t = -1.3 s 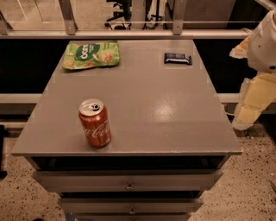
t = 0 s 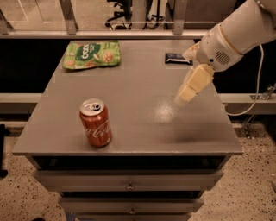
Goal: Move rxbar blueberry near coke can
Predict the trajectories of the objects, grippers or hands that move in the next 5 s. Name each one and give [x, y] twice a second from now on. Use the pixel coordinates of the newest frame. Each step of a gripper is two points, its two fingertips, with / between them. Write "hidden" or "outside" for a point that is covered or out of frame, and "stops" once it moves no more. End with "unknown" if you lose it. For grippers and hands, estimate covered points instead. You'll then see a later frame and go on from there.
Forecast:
robot gripper with yellow fingers: [179, 102]/[184, 56] [166, 93]/[177, 56] [164, 93]/[176, 57] [161, 82]/[176, 48] [158, 70]/[177, 40] [157, 62]/[178, 36] [159, 60]/[179, 38] [161, 62]/[180, 41] [163, 64]/[179, 46] [166, 63]/[176, 50] [170, 61]/[173, 55]

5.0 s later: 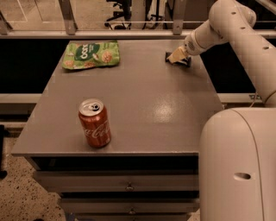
dark blue RXBAR blueberry bar: [178, 60] [174, 66] [169, 73] [166, 81] [163, 97] [157, 105] [150, 110] [143, 113] [138, 116] [135, 118] [136, 122]
robot gripper with yellow fingers: [170, 61]/[173, 55] [166, 68]/[169, 61] [162, 74]/[165, 68] [160, 83]/[163, 76] [157, 98]/[159, 91] [152, 108]/[154, 99] [145, 113]/[147, 104] [137, 116]/[140, 107] [133, 119]/[135, 110] [130, 122]/[133, 112] [131, 123]/[135, 107]

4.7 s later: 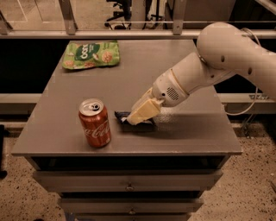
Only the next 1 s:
robot gripper with yellow fingers: [130, 122]/[133, 112] [133, 124]/[138, 102] [140, 124]/[150, 87]

